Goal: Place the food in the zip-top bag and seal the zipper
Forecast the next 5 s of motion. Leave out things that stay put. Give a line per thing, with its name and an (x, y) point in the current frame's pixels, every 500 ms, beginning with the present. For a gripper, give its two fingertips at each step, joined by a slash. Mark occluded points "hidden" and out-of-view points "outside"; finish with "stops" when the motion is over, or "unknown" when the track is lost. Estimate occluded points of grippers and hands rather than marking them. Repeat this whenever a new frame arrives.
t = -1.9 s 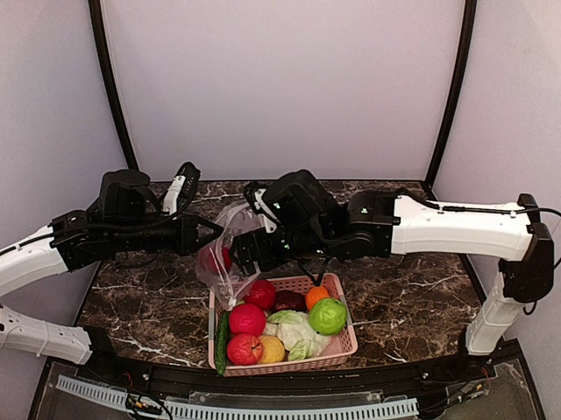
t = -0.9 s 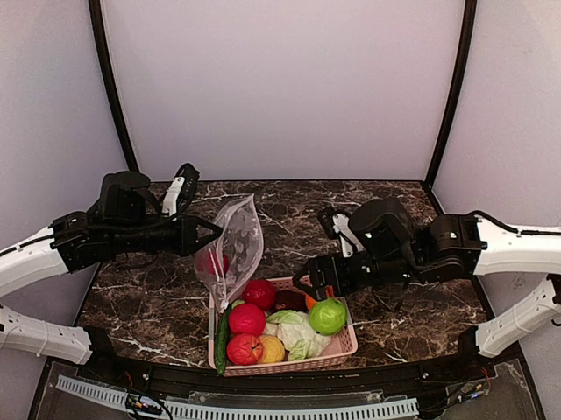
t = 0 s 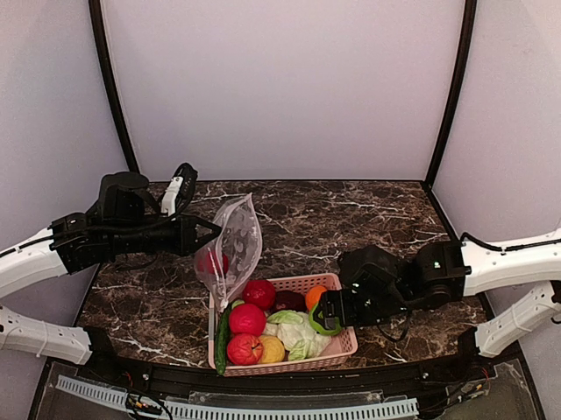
green apple: (327, 317) (328, 316) (327, 315) (325, 312) (322, 290) (288, 258) (255, 244) (246, 244) (231, 261) (222, 268) (226, 265)
right gripper: (314, 319)/(321, 306) (311, 321)/(321, 306) (310, 320)/(321, 305) (312, 317)/(322, 303) (310, 294)/(318, 283) (277, 264)/(283, 253) (244, 252)/(250, 240) (234, 253)/(241, 240) (230, 255)/(234, 244) stops

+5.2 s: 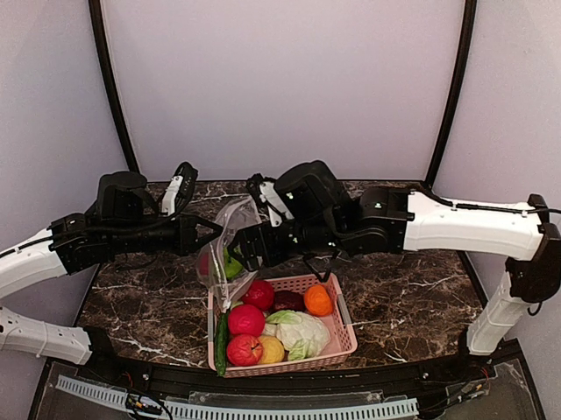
cauliflower with green leaves: (297, 334) (297, 334) (297, 334) (297, 334) (299, 334) (301, 334) (302, 334) (306, 326) (301, 304) (274, 261) (247, 226)
orange: (318, 300) (318, 300) hidden hidden hidden hidden hidden hidden hidden (313, 323) (316, 319)
right gripper: (228, 250)/(231, 241) (266, 267)/(271, 259) (278, 317)/(282, 302) (282, 339)/(284, 317) (281, 349)/(281, 324) (288, 350)/(287, 326) (292, 349)/(292, 328) (297, 333)/(302, 318) (295, 305)/(303, 296) (273, 262)/(279, 255) (246, 227)/(252, 222)

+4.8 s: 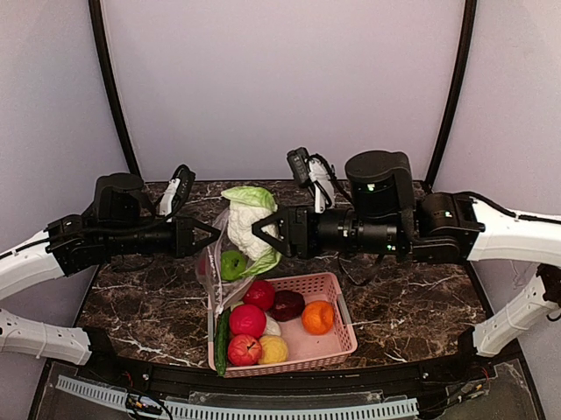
clear zip-top bag: (228, 255) (227, 257) (225, 255) (222, 259) (218, 259) (211, 257) (206, 262) (206, 264) (207, 266) (200, 268) (185, 271)
green apple: (231, 265) (230, 266) (227, 267) (220, 268) (215, 268) (209, 269) (202, 272) (202, 275) (201, 277) (193, 277) (184, 276)
cauliflower with green leaves: (252, 228) (238, 223) (237, 242) (243, 259) (235, 260) (229, 256) (228, 257) (229, 260) (230, 262) (229, 264) (221, 250)
small red fruit: (213, 263) (212, 263) (209, 264) (203, 266) (194, 271) (186, 277) (179, 288) (178, 289) (178, 291) (169, 291) (176, 306)
left gripper: (221, 232)/(221, 234) (221, 232)/(221, 234) (221, 232)/(221, 234) (220, 232)/(220, 234) (219, 232)/(219, 235) (221, 234)/(221, 237) (222, 235)/(222, 238) (221, 234)/(221, 237) (220, 234)/(220, 236) (223, 237)/(223, 240) (227, 243)/(227, 246)
right gripper: (252, 228)/(258, 224) (237, 224)/(243, 220) (236, 242)/(243, 237) (243, 259)/(248, 253) (234, 259)/(239, 253) (225, 252)/(230, 247) (223, 255)/(228, 250) (227, 264)/(232, 258) (231, 273)/(235, 267) (228, 280)/(232, 273) (223, 264)/(227, 258)

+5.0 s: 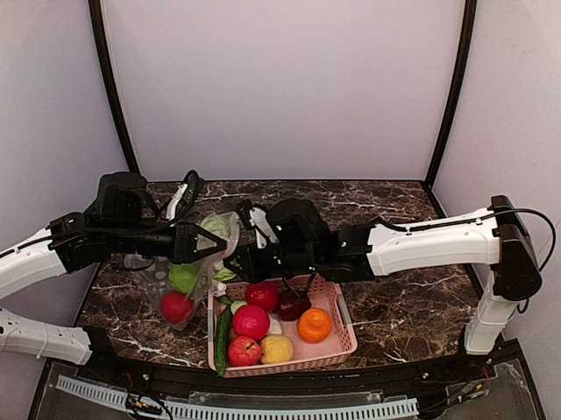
clear zip-top bag: (185, 271) (180, 280) (186, 296) (192, 297) (198, 293) (195, 292) (195, 289) (201, 280) stops
green apple: (184, 276) (179, 294) (186, 314) (189, 315) (192, 307) (193, 303) stops
cauliflower with green leaves: (221, 249) (217, 252) (223, 270) (229, 277) (234, 280) (235, 278) (242, 273) (279, 271) (286, 274) stops
small red fruit: (176, 306) (183, 327) (186, 348) (188, 349) (191, 340) (192, 336) stops
left gripper: (227, 243)/(227, 246) (232, 242)/(232, 246) (233, 241)/(233, 245) (234, 243)/(234, 246) (234, 246)/(234, 249) (234, 245)/(234, 249) (232, 240)/(232, 243) (234, 230)/(234, 234) (227, 253)/(227, 257) (221, 268)/(221, 271) (212, 264)/(212, 268)
right gripper: (223, 263)/(227, 258) (217, 269)/(222, 265) (226, 289)/(231, 283) (233, 296)/(238, 290) (238, 300)/(244, 292) (226, 291)/(232, 285) (241, 282)/(246, 277) (282, 280)/(286, 276) (289, 281)/(293, 277) (293, 282)/(298, 278) (294, 281)/(298, 277)

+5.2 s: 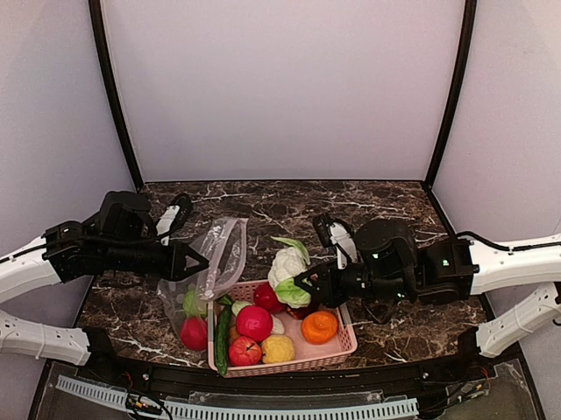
clear zip-top bag: (202, 278) (219, 250) (261, 229) (260, 243) (259, 245) (257, 247) (256, 246) (255, 247) (255, 246) (254, 244) (249, 244)
green apple: (197, 302) (215, 278) (255, 254) (256, 263) (255, 266) (254, 271) (253, 274) hidden hidden hidden (239, 271)
cauliflower with green leaves: (291, 274) (302, 265) (318, 259) (303, 257) (281, 253) (275, 247) (273, 245) (273, 245) (272, 242) (273, 235) (269, 228)
small red fruit: (195, 333) (202, 301) (227, 266) (228, 268) (226, 268) (225, 271) (222, 275) (219, 279) (218, 279) (216, 277) (213, 277)
left gripper: (209, 262)/(209, 265) (218, 229)/(217, 231) (249, 213)/(248, 216) (250, 236)/(249, 239) (250, 238)/(249, 241) (243, 245)/(242, 248) (231, 256)/(230, 258) (237, 263)/(236, 266) (243, 271)/(243, 274) (244, 270)/(243, 273) (251, 265)/(251, 268)
right gripper: (294, 281)/(298, 276) (307, 272)/(311, 268) (326, 265)/(329, 262) (312, 257)/(315, 254) (287, 249)/(291, 246) (280, 241)/(284, 239) (278, 240)/(282, 237) (277, 240)/(281, 237) (278, 236)/(281, 234) (278, 229)/(281, 226) (273, 223)/(277, 221)

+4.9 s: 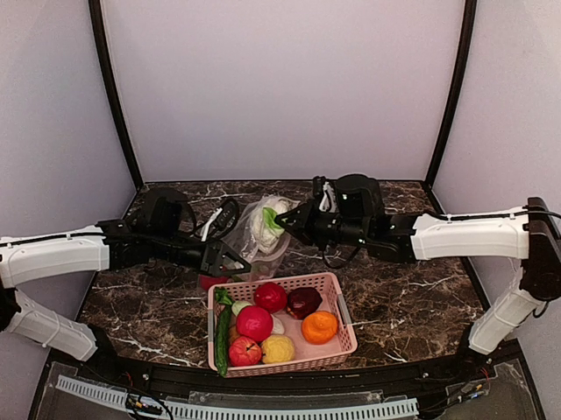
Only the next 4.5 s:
clear zip-top bag: (249, 243) (246, 250) (251, 249) (251, 250) (249, 250) (246, 243) (246, 223) (248, 234) stops
green apple: (239, 271) (238, 267) (241, 266) (239, 267) (237, 268) (235, 263) (238, 241) (243, 251) stops
cauliflower with green leaves: (269, 226) (271, 244) (271, 249) (268, 250) (267, 250) (260, 248) (244, 244) (244, 265) stops
left gripper: (251, 267)/(250, 270) (257, 253)/(256, 256) (251, 241)/(250, 244) (245, 244)/(244, 247) (243, 245)/(243, 247) (237, 239)/(236, 242) (218, 215)/(218, 217) (223, 228)/(223, 231) (223, 230)/(223, 233) (223, 234)/(223, 236)
right gripper: (273, 220)/(277, 218) (270, 242)/(274, 239) (276, 229)/(280, 223) (300, 242)/(303, 236) (292, 249)/(295, 244) (285, 233)/(287, 230) (279, 192)/(280, 189) (287, 210)/(289, 207) (295, 198)/(298, 193) (297, 269)/(300, 261)

